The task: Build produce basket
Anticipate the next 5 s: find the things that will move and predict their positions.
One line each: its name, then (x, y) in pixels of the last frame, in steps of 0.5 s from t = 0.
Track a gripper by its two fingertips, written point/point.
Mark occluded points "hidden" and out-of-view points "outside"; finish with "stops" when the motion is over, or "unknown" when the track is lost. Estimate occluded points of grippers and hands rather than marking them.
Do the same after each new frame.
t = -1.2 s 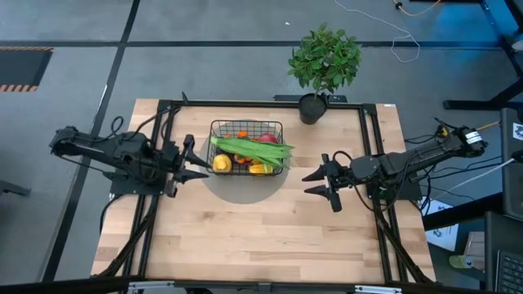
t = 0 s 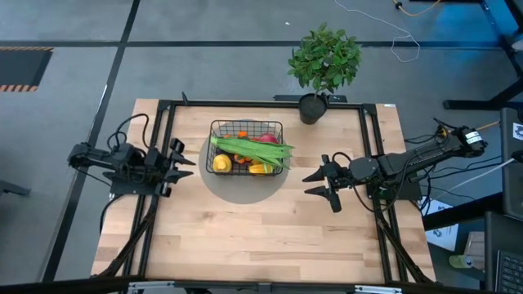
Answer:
robot's left gripper: (193, 163)/(191, 171) (199, 171)/(197, 178) (206, 174)/(204, 180) stops
robot's right gripper: (304, 192)/(303, 182) (304, 192)/(303, 182) (305, 192)/(304, 182) (305, 192)/(304, 182) (308, 184)/(308, 174) (321, 185)/(320, 175) (331, 187)/(329, 177) stops

